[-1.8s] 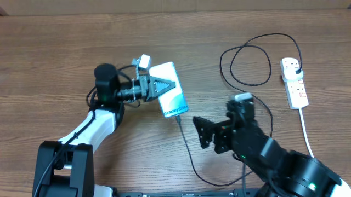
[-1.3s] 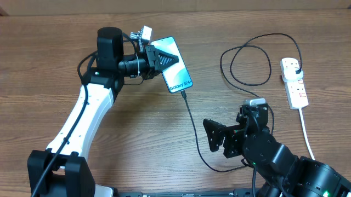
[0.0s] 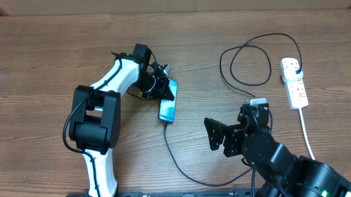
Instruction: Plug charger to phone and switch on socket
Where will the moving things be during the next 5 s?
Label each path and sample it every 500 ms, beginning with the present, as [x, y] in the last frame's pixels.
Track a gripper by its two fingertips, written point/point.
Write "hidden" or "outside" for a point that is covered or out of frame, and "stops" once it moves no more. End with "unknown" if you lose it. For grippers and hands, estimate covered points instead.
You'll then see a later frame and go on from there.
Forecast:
Galaxy smartphone with blue screen: [168, 100] [170, 101] [172, 110] [171, 111] stops
robot's left gripper: [173, 98]/[173, 98] [175, 100]/[175, 100] [176, 109]/[177, 109] [174, 110]/[178, 109] [172, 110]/[182, 107] [168, 108]/[185, 104] [167, 108]/[184, 103] [163, 107]/[182, 103] [163, 107]/[182, 105] [163, 107]/[182, 106] [158, 107]/[179, 107]
robot's right gripper: [208, 120]/[239, 116] [198, 126]/[229, 120] [179, 135]/[207, 128] [172, 140]/[200, 133] [169, 138]/[196, 130] [168, 137]/[195, 129] stops

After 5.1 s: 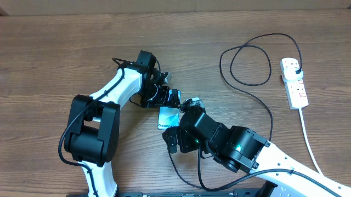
robot's left gripper: [158, 107]/[178, 107] [155, 107]/[176, 107] [130, 96]/[156, 96] [81, 110]/[117, 107] [77, 115]/[114, 112] [71, 117]/[108, 112] [45, 141]/[86, 130] [43, 152]/[84, 140] [47, 161]/[87, 149] stops
robot's right gripper: [166, 135]/[193, 128] [169, 134]/[191, 128] [196, 129]/[196, 129] [267, 106]/[267, 106] [319, 90]/[319, 91] [312, 83]/[312, 83] [310, 81]/[310, 81] [305, 79]/[305, 79] [304, 80]/[304, 80] [302, 81]/[302, 81] [300, 82]/[300, 82]

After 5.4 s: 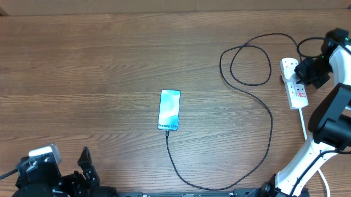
robot's left gripper: [46, 162]/[87, 150] [37, 189]/[78, 178] outside/[73, 196] outside outside [34, 190]/[68, 175] [68, 126]/[95, 116] [81, 117]/[105, 109] [85, 120]/[109, 112] stops
robot's right gripper: [299, 81]/[299, 81] [341, 44]/[341, 44] outside outside outside outside outside outside outside [347, 180]/outside [333, 192]/outside

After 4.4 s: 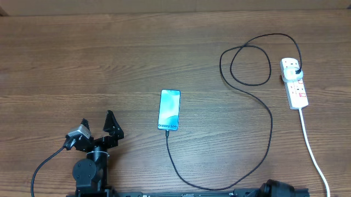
robot's left gripper: [86, 120]/[109, 112] [86, 120]/[109, 112] [86, 120]/[109, 112] [86, 120]/[110, 112] [88, 120]/[111, 112] [87, 120]/[112, 112] [89, 117]/[118, 114] stops
robot's right gripper: outside [335, 182]/outside outside outside outside outside outside outside outside outside outside

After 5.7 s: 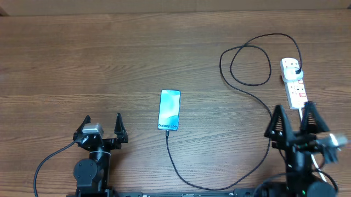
robot's right gripper: [280, 105]/[308, 102] [263, 104]/[288, 105] [257, 107]/[280, 111] [257, 107]/[280, 111] [257, 107]/[280, 111] [255, 109]/[284, 109] stops

